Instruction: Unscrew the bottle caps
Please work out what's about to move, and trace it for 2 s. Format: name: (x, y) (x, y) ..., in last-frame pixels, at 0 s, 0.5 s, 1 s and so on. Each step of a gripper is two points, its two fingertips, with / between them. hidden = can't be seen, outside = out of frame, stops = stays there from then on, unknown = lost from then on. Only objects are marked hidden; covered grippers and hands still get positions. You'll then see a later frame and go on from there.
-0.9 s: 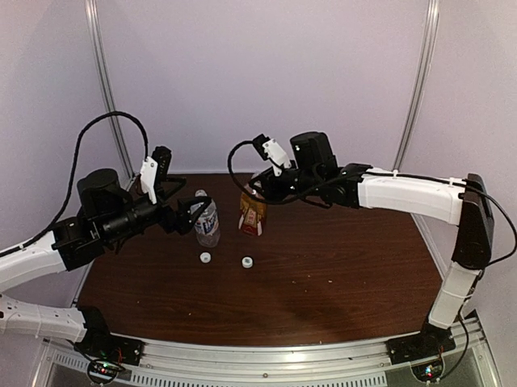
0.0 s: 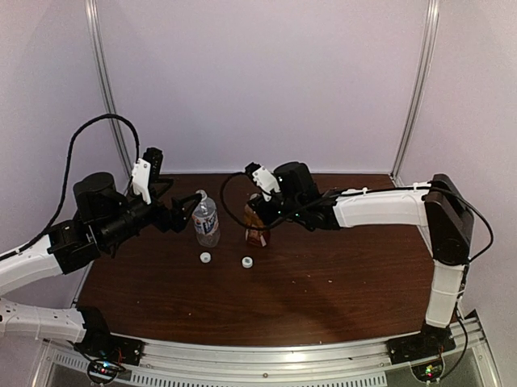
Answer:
robot's left gripper: (172, 181)/(200, 196) (171, 181)/(199, 195) (167, 185)/(196, 198) (144, 180)/(176, 188) (128, 165)/(158, 170)
robot's right gripper: (250, 204)/(259, 197) (247, 210)/(266, 196) (252, 194)/(279, 176) (309, 163)/(340, 153) (340, 161)/(371, 154)

